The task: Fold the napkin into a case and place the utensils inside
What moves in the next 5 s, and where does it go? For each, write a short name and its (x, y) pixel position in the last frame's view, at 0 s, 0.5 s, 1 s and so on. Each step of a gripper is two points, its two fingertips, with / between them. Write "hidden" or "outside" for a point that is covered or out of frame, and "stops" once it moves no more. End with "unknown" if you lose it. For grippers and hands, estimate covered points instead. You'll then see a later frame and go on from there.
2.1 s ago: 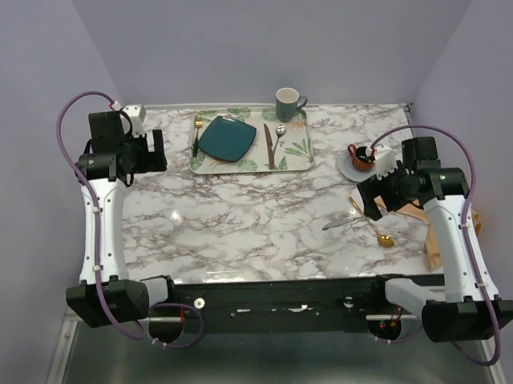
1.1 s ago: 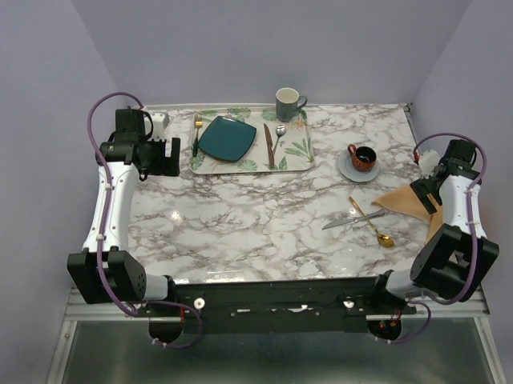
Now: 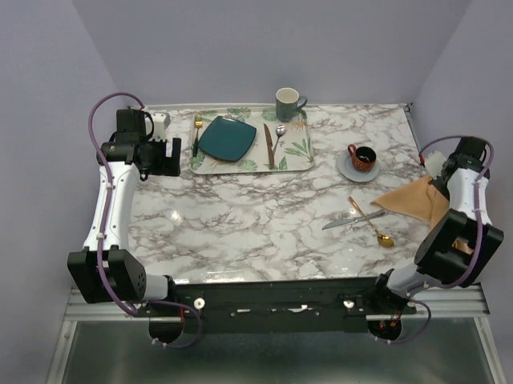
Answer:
peach cloth napkin: (428, 214) (343, 150) (273, 234) (274, 241) (274, 241) (274, 240) (272, 238) (272, 236) (273, 236) (271, 234) (267, 236)
robot's left gripper: (152, 169)/(179, 171) (140, 161)/(167, 160) (153, 170)/(178, 175) (199, 196)/(212, 204) (199, 193)/(207, 199) (202, 195)/(210, 200) (202, 188)/(202, 188) (195, 242)/(195, 242) (197, 238)/(197, 238) (200, 221)/(200, 221) (192, 195)/(192, 195)
robot's right gripper: (459, 202)/(459, 202) (374, 111)/(374, 111) (336, 222)/(336, 222) (340, 240)/(341, 228) (340, 220)/(346, 212) (340, 218)/(347, 209) (334, 212)/(341, 203) (320, 208)/(328, 202) (302, 198)/(310, 190) (305, 199)/(305, 199) (298, 205)/(298, 205)

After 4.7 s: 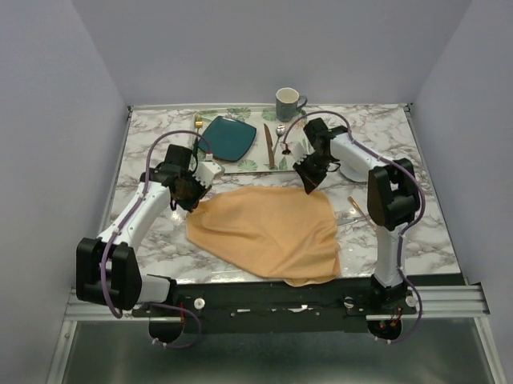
robot's right gripper: (307, 192)/(307, 192) (301, 259)/(302, 245) (292, 234)/(295, 226) (286, 233)/(290, 227) (286, 231)/(288, 230) (287, 227)/(287, 227) (282, 235)/(282, 235) (279, 245)/(282, 241) (280, 249)/(284, 247) stops

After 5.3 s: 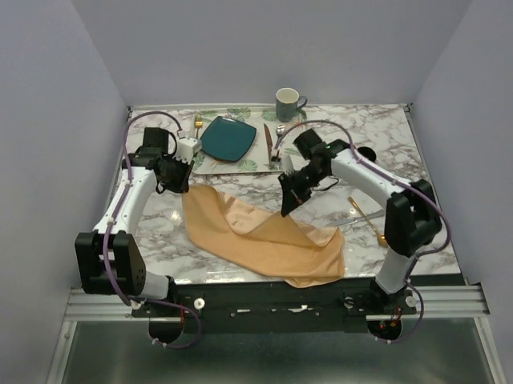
peach cloth napkin: (264, 238) (258, 199) (257, 211) (257, 223) (256, 224) (257, 206) (258, 203) (259, 215) (260, 222) stops
robot's left gripper: (188, 189)/(188, 189) (168, 136)/(168, 136) (129, 149)/(129, 149) (115, 174)/(115, 174) (156, 144)/(156, 144) (183, 143)/(183, 143) (183, 137)/(183, 137) (184, 189)/(184, 189) (190, 226)/(190, 226) (186, 220)/(192, 231) (190, 228)/(190, 228)
robot's right gripper: (283, 214)/(283, 214) (316, 148)/(316, 148) (363, 139)/(363, 139) (389, 165)/(389, 165) (339, 134)/(339, 134) (320, 129)/(320, 129) (319, 127)/(319, 127) (325, 175)/(325, 175) (324, 207)/(324, 207) (325, 213)/(325, 213) (326, 217)/(326, 217)

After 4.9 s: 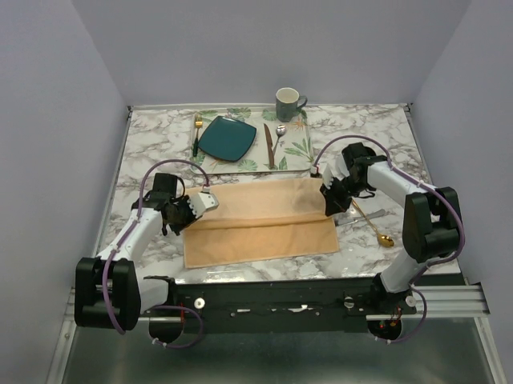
robot's left gripper: (189, 225)/(189, 225) (190, 238)/(190, 238) (194, 245)/(194, 245) (193, 238)/(193, 238) (189, 232)/(189, 232) (187, 241)/(187, 241) (187, 244)/(187, 244) (184, 235)/(186, 247) (188, 239)/(191, 248) (184, 242)/(186, 249) (173, 191)/(185, 196)
robot's right gripper: (327, 213)/(327, 213) (328, 232)/(328, 232) (333, 230)/(333, 230) (332, 236)/(332, 236) (331, 229)/(331, 229) (329, 242)/(329, 242) (329, 242)/(329, 242) (327, 238)/(329, 231) (321, 238)/(323, 234) (320, 248)/(321, 245) (301, 204)/(304, 199)

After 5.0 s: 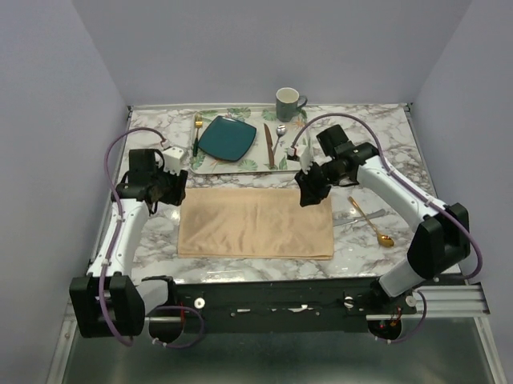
peach cloth napkin: (256, 223) (256, 223) (256, 223) (255, 224) (254, 226) (254, 226) (254, 226) (254, 226) (254, 226) (250, 223) (246, 218)
robot's left gripper: (173, 191)/(185, 196) (186, 196)/(193, 197) (207, 182)/(217, 177) (211, 192)/(218, 186) (204, 193)/(211, 187) (237, 190)/(244, 187) (236, 190)/(243, 184) (223, 190)/(230, 185) (197, 198)/(202, 199) (194, 207)/(196, 208) (170, 197)/(182, 199)
robot's right gripper: (301, 204)/(304, 199) (299, 215)/(302, 211) (272, 188)/(281, 183) (278, 193)/(286, 197) (283, 197)/(290, 202) (270, 189)/(277, 194) (278, 196)/(284, 203) (288, 198)/(293, 206) (291, 207)/(296, 208) (290, 215)/(295, 214) (288, 213)/(294, 211)

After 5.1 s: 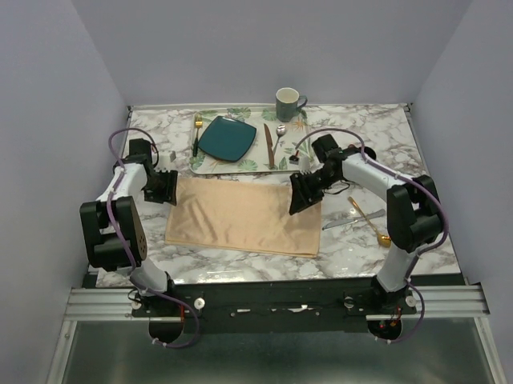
peach cloth napkin: (244, 217) (244, 217) (243, 217) (239, 217) (253, 217) (264, 220) (270, 222) (271, 222) (272, 222) (271, 224) (270, 225)
robot's left gripper: (163, 203)/(176, 203) (168, 206)/(178, 207) (177, 206)/(177, 206) (173, 200)/(173, 200) (220, 204)/(220, 204) (269, 209)/(269, 209) (293, 211)/(293, 211) (269, 200)/(279, 202) (248, 220)/(254, 226) (240, 229)/(244, 234) (231, 220)/(237, 229)
robot's right gripper: (291, 213)/(297, 211) (305, 218)/(315, 217) (308, 220)/(318, 218) (308, 221)/(318, 220) (305, 223)/(317, 222) (304, 225)/(311, 225) (304, 225)/(310, 226) (308, 227)/(315, 226) (299, 190)/(305, 188) (305, 199)/(308, 198) (309, 207)/(314, 206)

